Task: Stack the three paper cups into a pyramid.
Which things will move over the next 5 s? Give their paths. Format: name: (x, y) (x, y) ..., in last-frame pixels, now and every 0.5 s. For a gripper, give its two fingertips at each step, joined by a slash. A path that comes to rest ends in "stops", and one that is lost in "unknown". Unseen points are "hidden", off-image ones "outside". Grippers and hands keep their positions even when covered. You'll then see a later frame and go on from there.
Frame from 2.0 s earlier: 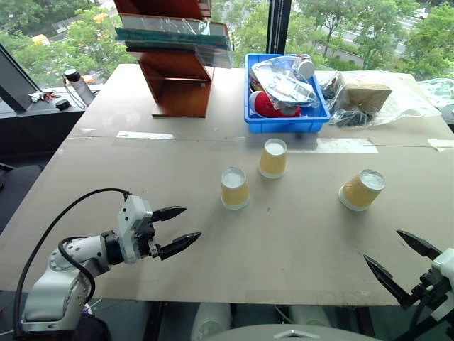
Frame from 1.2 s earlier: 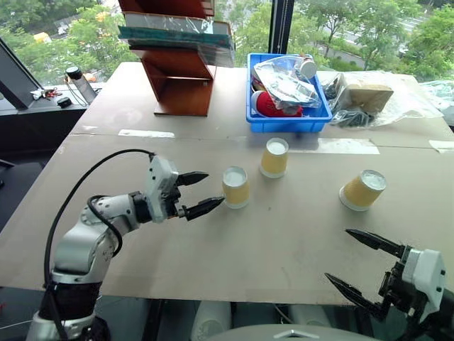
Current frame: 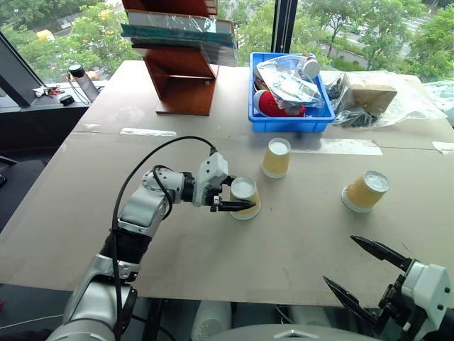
yellow paper cup: (245, 198) (259, 198) (256, 201) stops
yellow paper cup: (275, 158) (275, 158) (275, 158) (275, 158) (274, 158) (270, 156) (270, 156) (270, 156) (289, 149) (308, 160) (299, 200)
left gripper: (248, 182)/(256, 204) (263, 183)/(270, 207) (249, 180)/(253, 210) (207, 180)/(211, 212) (189, 187)/(194, 220) (186, 187)/(192, 220) (186, 189)/(192, 222) (186, 191)/(193, 224) (190, 188)/(196, 222) (195, 187)/(199, 222) (193, 191)/(193, 227)
right gripper: (350, 236)/(323, 276) (352, 235)/(321, 274) (353, 207)/(319, 237) (321, 148)/(293, 168) (296, 136)/(273, 153) (287, 126)/(264, 145) (282, 133)/(261, 150) (277, 140)/(258, 155) (294, 135)/(279, 149) (314, 143)/(297, 161) (304, 184)/(289, 203)

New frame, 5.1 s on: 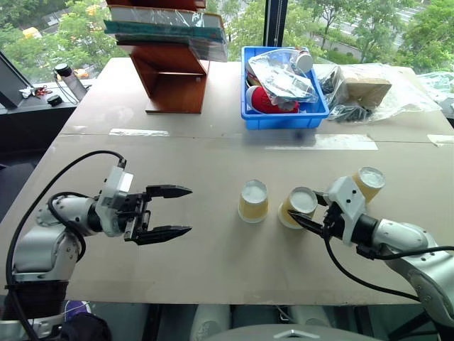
yellow paper cup: (297, 208) (292, 207) stops
yellow paper cup: (360, 188) (360, 188) (360, 188) (360, 188) (360, 188) (361, 188) (361, 188) (346, 186) (312, 182) (277, 178) (276, 181)
left gripper: (192, 192)/(192, 228) (192, 185)/(192, 222) (195, 183)/(196, 220) (211, 176)/(211, 215) (223, 173)/(222, 212) (223, 168)/(225, 205) (216, 165)/(220, 199) (204, 166)/(207, 198) (197, 172)/(196, 205) (190, 178)/(186, 212) (192, 175)/(189, 207)
right gripper: (302, 193)/(287, 211) (296, 191)/(282, 210) (290, 190)/(277, 211) (321, 163)/(296, 195) (392, 169)/(356, 184) (383, 170)/(356, 178) (369, 170)/(354, 176) (353, 166)/(338, 177) (315, 157)/(302, 176) (277, 148)/(266, 175) (275, 152)/(264, 182)

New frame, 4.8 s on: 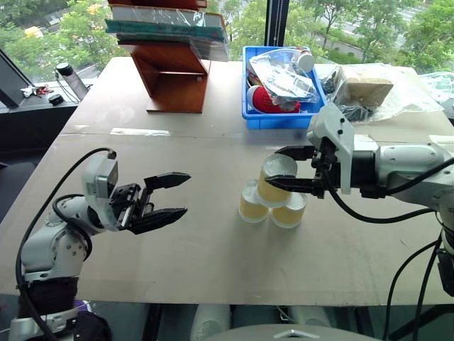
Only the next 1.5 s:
left gripper: (191, 176)/(187, 209) (193, 173)/(191, 205) (196, 164)/(195, 195) (197, 157)/(196, 187)
right gripper: (274, 153)/(265, 179) (276, 150)/(263, 187) (302, 125)/(282, 169) (332, 123)/(308, 166)

